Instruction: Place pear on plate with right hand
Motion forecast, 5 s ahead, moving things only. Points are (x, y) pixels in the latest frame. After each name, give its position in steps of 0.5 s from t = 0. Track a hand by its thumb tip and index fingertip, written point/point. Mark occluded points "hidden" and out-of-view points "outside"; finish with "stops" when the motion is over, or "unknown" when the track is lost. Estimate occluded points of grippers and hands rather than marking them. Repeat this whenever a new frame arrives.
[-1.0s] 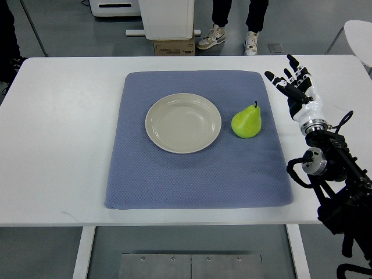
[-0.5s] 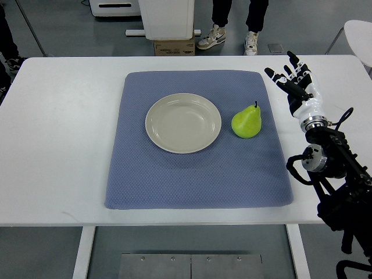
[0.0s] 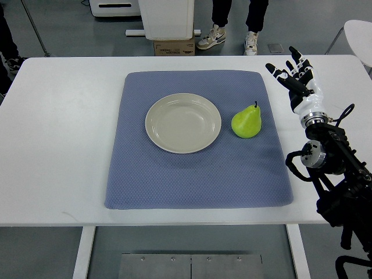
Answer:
green pear: (247, 122) (247, 122) (247, 122) (247, 122) (247, 122) (247, 122) (247, 122) (247, 122) (247, 122) (247, 121) (246, 114)
right robot hand: (266, 65)/(290, 47) (266, 61)/(290, 43) (267, 60)/(291, 43) (268, 63)/(290, 46) (266, 68)/(288, 49) (259, 83)/(278, 60) (249, 105)/(265, 76) (239, 122)/(253, 89) (234, 130)/(247, 95) (231, 135)/(242, 101) (233, 125)/(243, 96)

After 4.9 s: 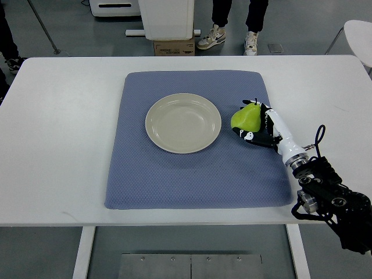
green pear: (246, 119) (244, 96) (212, 77) (190, 81) (191, 100) (192, 113) (194, 119) (194, 124) stops
right robot hand: (233, 129)/(243, 101) (230, 106)/(241, 77) (199, 91)/(207, 58) (177, 96)/(183, 61) (179, 114)/(183, 81) (180, 126)/(183, 94) (182, 131)/(186, 101) (183, 136)/(189, 98) (186, 121)/(193, 82) (207, 108)/(217, 70) (239, 90)/(256, 61)

